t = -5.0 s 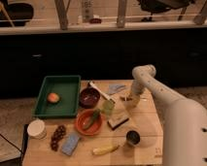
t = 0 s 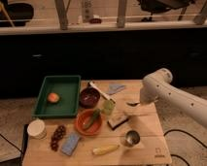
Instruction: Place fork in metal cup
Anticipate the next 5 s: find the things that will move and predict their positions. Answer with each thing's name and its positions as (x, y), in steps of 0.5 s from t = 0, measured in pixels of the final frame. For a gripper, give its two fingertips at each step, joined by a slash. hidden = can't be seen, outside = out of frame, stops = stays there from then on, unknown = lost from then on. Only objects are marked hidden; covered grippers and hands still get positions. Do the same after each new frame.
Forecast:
robot's right gripper: (141, 105)/(140, 103) (142, 109)/(141, 107) (143, 113)/(143, 111) (144, 118)/(143, 116) (143, 123)/(142, 121) (142, 127)/(141, 125) (142, 129)/(141, 127) (143, 132)/(141, 130) (143, 134)/(142, 132) (143, 135)/(142, 133) (143, 136)/(141, 134)

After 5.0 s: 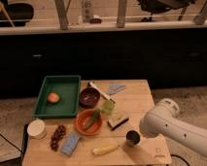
robot's right gripper: (143, 136)/(141, 134) (143, 137)/(141, 135) (142, 137)/(141, 135) (142, 138)/(140, 136) (141, 139)/(140, 136) (141, 139)/(139, 137) (141, 140)/(139, 138) (140, 140)/(139, 138) (140, 141)/(138, 139) stops

